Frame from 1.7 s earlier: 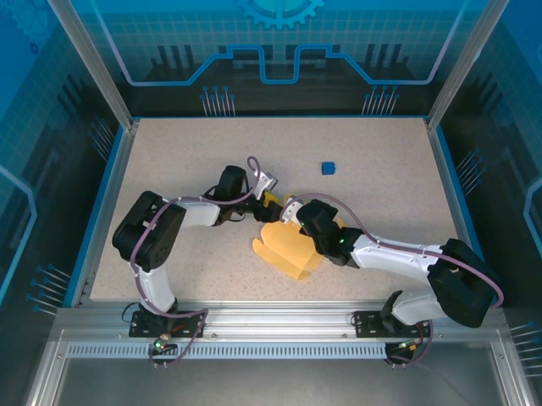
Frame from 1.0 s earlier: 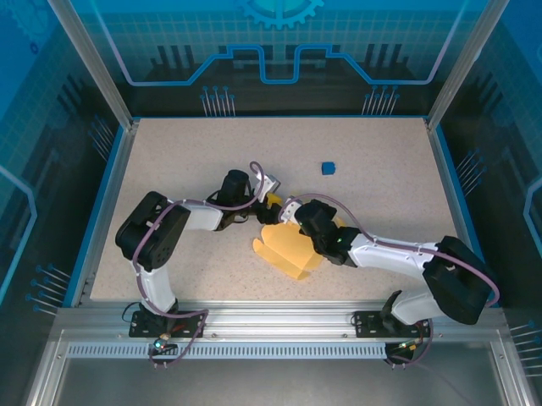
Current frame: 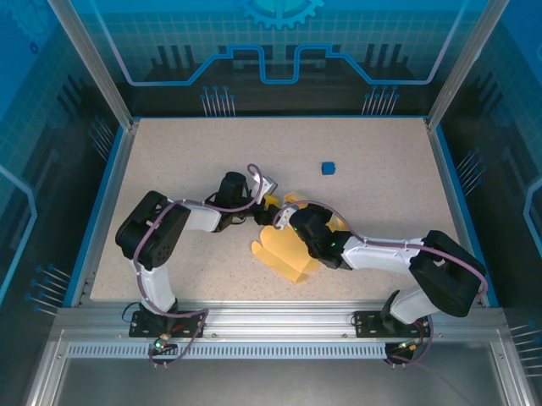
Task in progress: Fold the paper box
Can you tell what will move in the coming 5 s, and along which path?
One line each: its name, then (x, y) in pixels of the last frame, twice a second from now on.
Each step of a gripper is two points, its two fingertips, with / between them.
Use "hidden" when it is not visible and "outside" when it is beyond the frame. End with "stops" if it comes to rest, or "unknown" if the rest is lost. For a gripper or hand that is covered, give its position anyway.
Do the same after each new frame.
yellow paper box: (299, 238) (298, 238) (298, 239) (296, 239) (294, 236) (291, 233) (289, 231) stops
robot's left gripper: (277, 202)/(286, 212) (277, 202)/(288, 214) (276, 199)/(289, 212) (277, 197)/(288, 207) (278, 197)/(289, 205) (281, 196)/(288, 200) stops

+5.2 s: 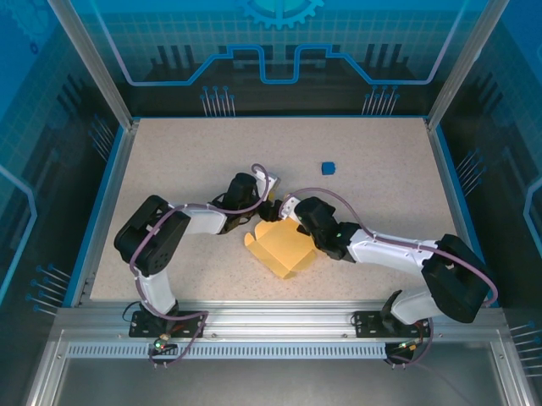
robot's left gripper: (273, 196)/(288, 205) (275, 203)/(288, 211) (282, 202)/(293, 210) (283, 201)/(289, 205) (278, 200)/(288, 205) (280, 194)/(290, 201) (286, 192)/(292, 197) (275, 193)/(288, 200) (256, 180)/(272, 184) (266, 183)/(281, 184) (270, 191)/(278, 190)
robot's right gripper: (310, 204)/(310, 204) (310, 205)/(310, 205) (311, 205)/(311, 205) (310, 204)/(310, 204) (309, 203)/(309, 203) (309, 204)/(309, 204) (309, 204)/(309, 204) (309, 204)/(309, 204) (305, 199)/(305, 199) (294, 200)/(294, 200) (292, 201)/(292, 201)

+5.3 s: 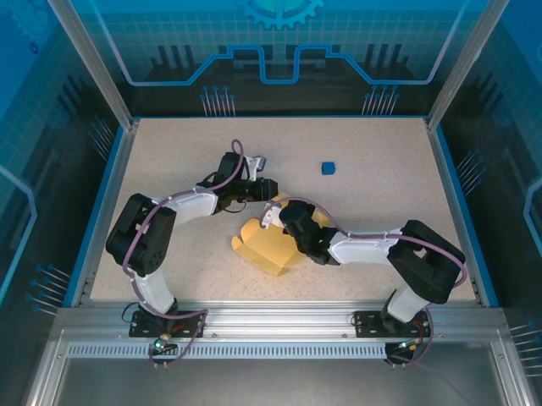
yellow paper box: (280, 234) (281, 229) (280, 228) (279, 230) (281, 230) (282, 229) (282, 230) (282, 230) (281, 229) (277, 221) (271, 214)
robot's left gripper: (272, 191)/(278, 190) (268, 188)/(279, 186) (267, 189)/(277, 187) (263, 194)/(273, 191) (261, 195)/(270, 193) (246, 184)/(262, 183) (256, 198)/(271, 203) (270, 200)/(278, 205) (276, 202)/(278, 203) (271, 195)/(272, 196) (252, 192)/(253, 192)
robot's right gripper: (292, 201)/(292, 201) (292, 197)/(292, 197) (288, 196)/(288, 196) (285, 200)/(285, 200) (284, 202)/(284, 202) (293, 196)/(293, 196) (299, 197)/(299, 197) (300, 197)/(300, 197) (301, 197)/(301, 197) (298, 196)/(305, 187) (303, 184)/(320, 173)

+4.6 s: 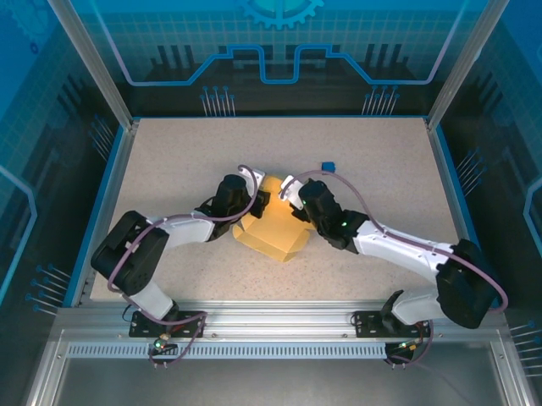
yellow paper box: (276, 219) (270, 213) (269, 216) (269, 216) (269, 215) (268, 216) (267, 216) stops
robot's left gripper: (267, 193)/(268, 193) (250, 193)/(251, 193) (248, 197)/(249, 197) (248, 197)/(249, 198) (247, 197)/(248, 198) (246, 198)/(247, 199) stops
robot's right gripper: (298, 194)/(306, 184) (303, 183)/(320, 173) (292, 191)/(308, 184) (285, 199)/(300, 194) (281, 194)/(296, 191) (291, 210)/(306, 205) (287, 217)/(303, 214) (294, 219)/(311, 217) (284, 211)/(299, 209) (276, 214)/(290, 211) (285, 213)/(299, 205)

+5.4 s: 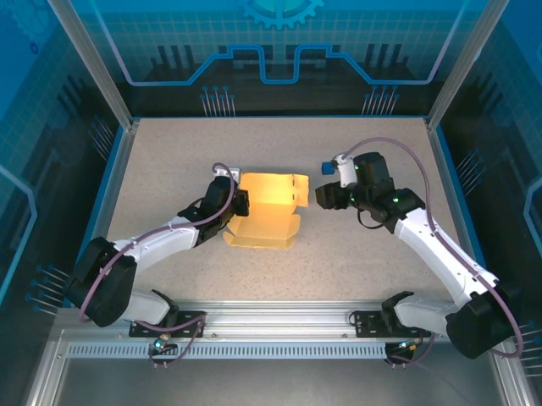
robot's right gripper: (318, 193)/(334, 187) (308, 200)/(319, 197) (296, 201)/(307, 197) (287, 199)/(297, 194) (291, 194)/(299, 191) (299, 190)/(303, 188) (299, 190)/(305, 188) (296, 185)/(308, 181) (298, 185)/(303, 183) (297, 184)/(303, 181) (277, 181)/(298, 171)

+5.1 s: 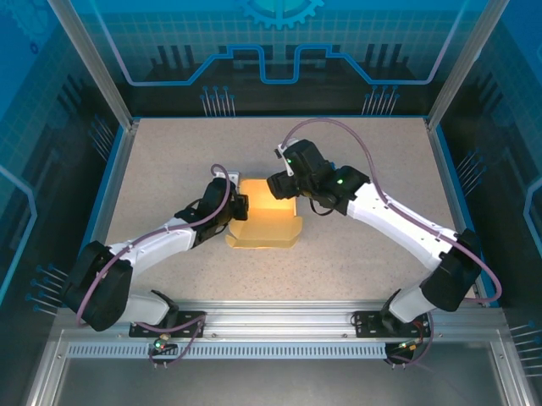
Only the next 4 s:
yellow paper box: (264, 213) (263, 220) (272, 214) (278, 215) (278, 214) stops
robot's left gripper: (243, 199)/(244, 199) (244, 212)/(245, 212) (253, 212)/(255, 212) (253, 199)/(266, 202) (222, 185)/(240, 187) (202, 210)/(225, 210) (213, 222)/(233, 224) (232, 227)/(251, 230) (237, 210)/(256, 210)
robot's right gripper: (275, 181)/(297, 171) (299, 182)/(321, 175) (307, 192)/(329, 185) (308, 195)/(329, 188) (311, 194)/(332, 188) (311, 191)/(339, 183) (311, 192)/(341, 184) (320, 194)/(350, 186) (324, 196)/(354, 188)

